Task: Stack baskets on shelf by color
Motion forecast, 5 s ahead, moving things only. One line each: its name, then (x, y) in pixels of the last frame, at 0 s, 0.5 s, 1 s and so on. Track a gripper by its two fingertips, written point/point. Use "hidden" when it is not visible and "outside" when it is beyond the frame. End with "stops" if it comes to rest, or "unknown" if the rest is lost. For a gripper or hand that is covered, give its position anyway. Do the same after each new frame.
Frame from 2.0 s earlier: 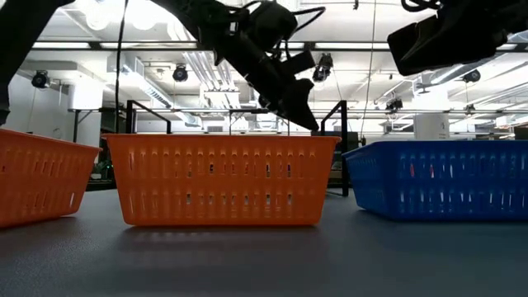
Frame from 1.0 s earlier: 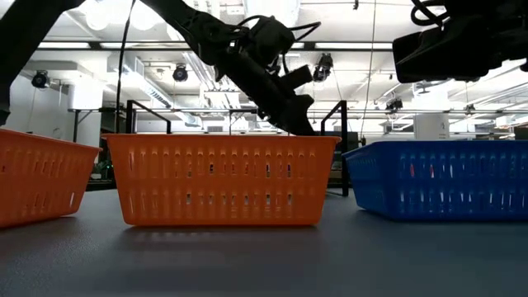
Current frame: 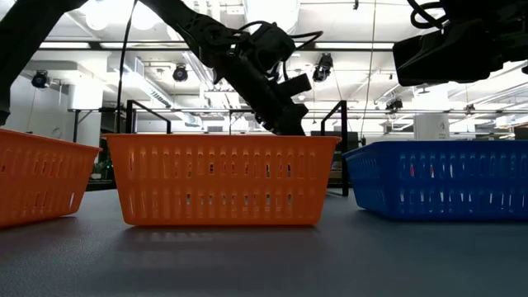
robot's left gripper: (306, 145)/(308, 147) (298, 149)/(298, 149) (301, 144)/(301, 144) (303, 140)/(303, 141) (303, 141)/(303, 141) (305, 116)/(305, 116) (333, 53)/(333, 52) (343, 14)/(343, 12) (337, 37)/(337, 36) (330, 57)/(330, 56) (317, 60)/(317, 59)
robot's right gripper: (400, 74)/(400, 74) (401, 74)/(401, 74) (401, 75)/(401, 75) (402, 77)/(402, 77) (402, 78)/(402, 78) (402, 78)/(402, 78) (402, 79)/(402, 79) (403, 80)/(402, 80) (403, 81)/(403, 81) (405, 104)/(393, 105) (388, 124)/(374, 124)

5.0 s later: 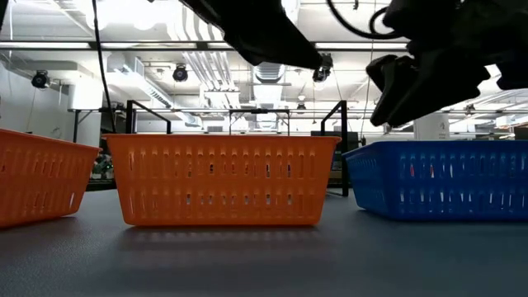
blue plastic basket: (449, 180) (449, 180) (428, 179) (408, 179) (403, 179) (403, 179) (404, 167) (371, 110) (325, 84) (304, 99) (307, 125)
robot's left gripper: (317, 60)/(317, 59) (281, 48)/(280, 47) (269, 31)/(269, 31) (267, 32)/(267, 31) (267, 31)/(267, 31) (268, 28)/(269, 27) (269, 25)/(269, 25) outside outside stops
robot's right gripper: (388, 124)/(374, 124) (355, 150)/(344, 147) (343, 165)/(337, 163) (336, 135)/(335, 134) (451, 79)/(432, 84) (497, 167)/(460, 165) (465, 178)/(458, 177) (406, 94)/(406, 94) (300, 48)/(300, 48) (299, 88)/(299, 88) (303, 123)/(303, 123)

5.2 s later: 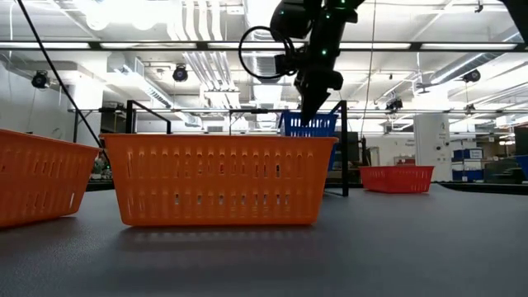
blue plastic basket: (308, 132) (308, 142) (308, 151) stops
robot's left gripper: outside outside outside outside outside outside outside outside outside (278, 33)/(278, 30) (147, 103)/(137, 100)
robot's right gripper: (302, 125)/(302, 125) (302, 136)/(302, 135) (302, 128)/(301, 127) (293, 131)/(293, 130) (296, 141)/(296, 141) (298, 133)/(298, 133) (286, 67)/(286, 67) (313, 70)/(313, 70) (338, 76)/(338, 76) (364, 43)/(364, 43) (372, 37)/(372, 37)

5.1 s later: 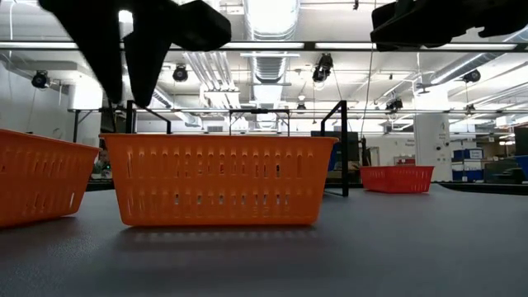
orange plastic basket: (219, 179) (219, 179) (223, 179) (237, 176) (238, 140) (239, 79) (208, 82) (186, 109) (178, 119) (176, 125) (174, 129)
robot's left gripper: (138, 109)/(118, 105) (164, 132)/(122, 135) (151, 153)/(106, 157) (181, 164)/(145, 170) (204, 123)/(204, 123) (248, 24)/(248, 24) (211, 74)/(211, 74) (189, 104)/(189, 104) (178, 108)/(178, 108) (180, 117)/(180, 117) (180, 117)/(180, 117)
robot's right gripper: (373, 37)/(373, 37) (376, 41)/(376, 41) (376, 43)/(376, 43) (377, 45)/(377, 45) (382, 51)/(382, 51) (400, 41)/(400, 41) (400, 44)/(400, 44) stops

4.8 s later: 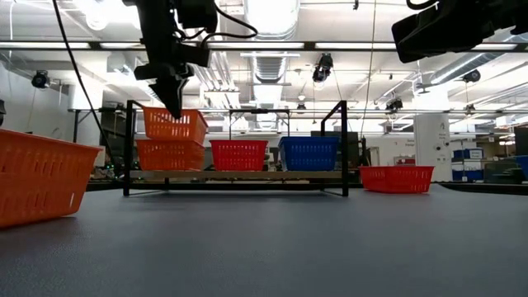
orange plastic basket: (174, 128) (173, 132) (172, 135) (172, 137) (171, 145) (171, 151) stops
robot's left gripper: (179, 117)/(179, 117) (180, 117)/(180, 117) (177, 125)/(177, 125) (177, 128)/(177, 128) (177, 127)/(175, 129) (191, 119)/(189, 121) (198, 119)/(197, 121) (240, 74)/(240, 72) (239, 42)/(241, 33) (106, 129)/(113, 128) (71, 137)/(79, 138)

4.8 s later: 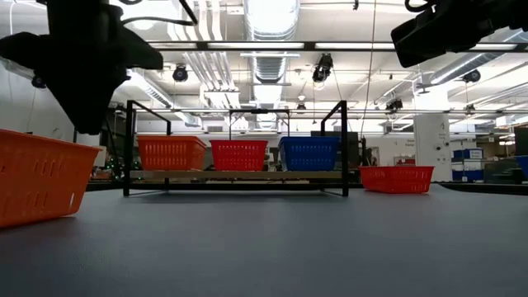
red plastic basket: hidden (21, 163) hidden hidden hidden (59, 122) (173, 71) (214, 78) (231, 102) (240, 121) (239, 127)
robot's left gripper: (85, 135)/(92, 136) (45, 150)/(59, 155) (40, 167)/(58, 173) (34, 159)/(51, 165) (37, 177)/(38, 177) (66, 138)/(66, 138) (182, 43)/(182, 43) (250, 67)/(250, 67) (239, 108)/(239, 108) (244, 114)/(244, 114) (240, 125)/(240, 125)

